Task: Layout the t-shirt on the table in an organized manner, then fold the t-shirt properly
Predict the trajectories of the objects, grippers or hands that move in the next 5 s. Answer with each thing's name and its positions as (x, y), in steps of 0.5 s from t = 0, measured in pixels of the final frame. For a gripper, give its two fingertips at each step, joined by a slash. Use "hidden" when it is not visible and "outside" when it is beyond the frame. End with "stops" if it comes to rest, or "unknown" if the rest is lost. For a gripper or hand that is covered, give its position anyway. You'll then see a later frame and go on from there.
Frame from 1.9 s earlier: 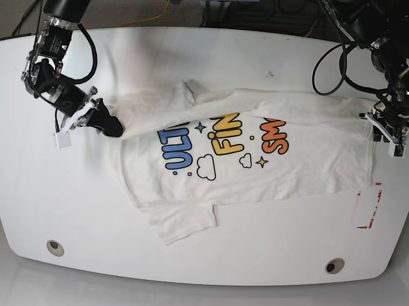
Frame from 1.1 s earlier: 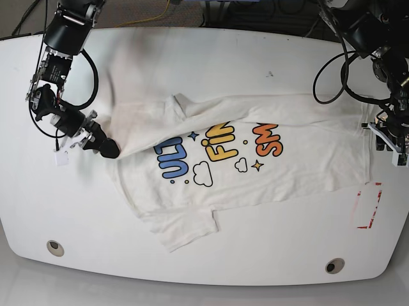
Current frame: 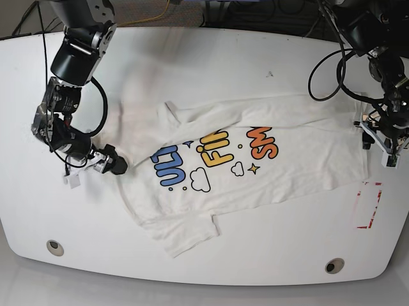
white printed t-shirt: (227, 161) (227, 161) (227, 161) (227, 161) (227, 161) (227, 161) (227, 161) (227, 161) (225, 161) (225, 159) (218, 129)
robot's left gripper: (382, 153)/(367, 151) (374, 158)/(355, 154) (366, 162)/(346, 156) (373, 163)/(353, 158) (377, 158)/(357, 154) (390, 144)/(370, 142) (387, 130)/(358, 124) (367, 122)/(340, 113) (353, 119)/(343, 116) (352, 120)/(345, 118) (356, 99)/(348, 96)
robot's right gripper: (123, 172)/(110, 164) (102, 169)/(80, 171) (98, 150)/(77, 152) (101, 145)/(81, 145) (107, 142)/(92, 143) (106, 138)/(103, 138) (106, 138)/(104, 138) (107, 138)/(104, 138) (106, 138)/(103, 138) (105, 126)/(102, 126) (91, 90)/(88, 90)

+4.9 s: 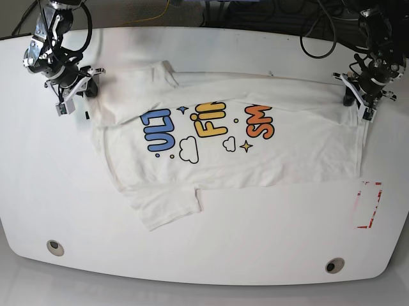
white printed t-shirt: (219, 135) (216, 104) (217, 99) stops
robot's left gripper: (355, 105)/(347, 102) (357, 79)/(350, 76) (363, 76)/(349, 68) (377, 81)/(353, 70) (383, 91)/(359, 80) (378, 91)/(358, 82) (393, 117)/(372, 111) (399, 127)/(378, 122) (391, 116)/(370, 111) (380, 120)/(359, 114) (370, 129)/(349, 121)
robot's right gripper: (92, 95)/(89, 96) (85, 65)/(82, 65) (88, 60)/(85, 61) (88, 61)/(85, 62) (87, 64)/(84, 64) (87, 65)/(84, 65) (87, 65)/(84, 66) (87, 65)/(84, 66) (87, 65)/(84, 66) (93, 68)/(74, 71) (87, 71)/(61, 76)

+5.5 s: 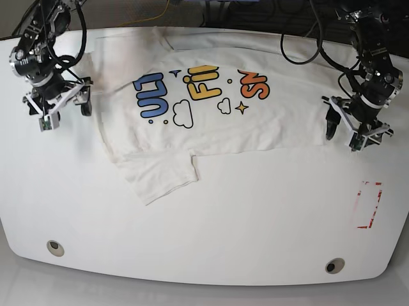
robot's left gripper: (351, 149)/(330, 140) (352, 163)/(332, 156) (356, 170)/(337, 165) (360, 167)/(340, 161) (363, 163)/(343, 158) (370, 159)/(351, 155) (368, 150)/(350, 147) (370, 144)/(347, 141) (364, 145)/(343, 141) (353, 144)/(346, 142) (356, 146)/(354, 146)
robot's right gripper: (87, 115)/(60, 119) (96, 158)/(72, 160) (107, 180)/(84, 178) (122, 166)/(101, 165) (127, 162)/(107, 161) (124, 157)/(115, 157) (122, 151)/(120, 151) (130, 150)/(129, 151) stops

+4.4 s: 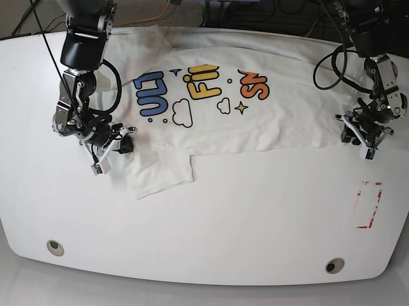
white printed t-shirt: (216, 98) (218, 99) (220, 99) (220, 98) (221, 94) (224, 91) (226, 88) stops
robot's left gripper: (354, 144)/(345, 142) (353, 144)/(351, 143) (359, 158)/(357, 158) (356, 145)/(354, 144) (353, 131)/(351, 130) (369, 125)/(366, 124) (376, 141)/(361, 136) (365, 165)/(343, 161) (363, 164)/(342, 163) (359, 161)/(339, 159) (344, 159)/(329, 156)
robot's right gripper: (129, 150)/(128, 150) (129, 150)/(128, 150) (124, 145)/(123, 145) (119, 138)/(118, 139) (113, 123)/(112, 124) (113, 99)/(112, 100) (114, 107)/(113, 107) stops

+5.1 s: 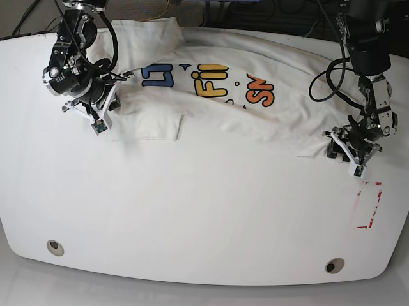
white printed t-shirt: (226, 87) (226, 87) (227, 88) (226, 86) (227, 82) (228, 77) (229, 72) stops
robot's left gripper: (342, 159)/(330, 156) (340, 157)/(338, 156) (345, 161)/(343, 160) (352, 152)/(350, 151) (375, 138)/(373, 137) (383, 126)/(380, 125) (379, 105)/(377, 104) (381, 101)/(375, 99) (391, 138)/(372, 131) (386, 162)/(366, 155) (370, 163)/(351, 157)
robot's right gripper: (117, 107)/(115, 108) (117, 107)/(115, 108) (116, 112)/(115, 112) (116, 119)/(114, 120) (109, 107)/(108, 108) (114, 92)/(113, 93) (113, 79)/(112, 80) (113, 75)/(101, 81) (119, 81)/(99, 90) (132, 106)/(112, 114) (140, 109)/(120, 115)

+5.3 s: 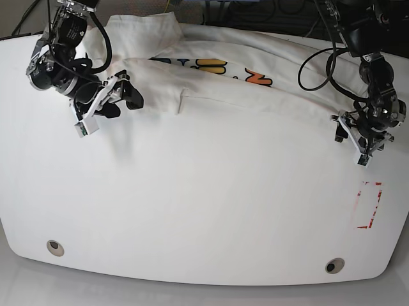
white printed t-shirt: (226, 71) (226, 71) (226, 71) (226, 71) (239, 73) (241, 73) (241, 73) (243, 71) (244, 69) stops
robot's left gripper: (357, 149)/(338, 144) (352, 145)/(334, 140) (349, 145)/(332, 140) (341, 142)/(339, 141) (357, 145)/(356, 145) (358, 147)/(356, 147) (360, 141)/(359, 141) (373, 127)/(371, 127) (381, 111)/(379, 110) (382, 99)/(374, 96) (392, 93)/(374, 86)

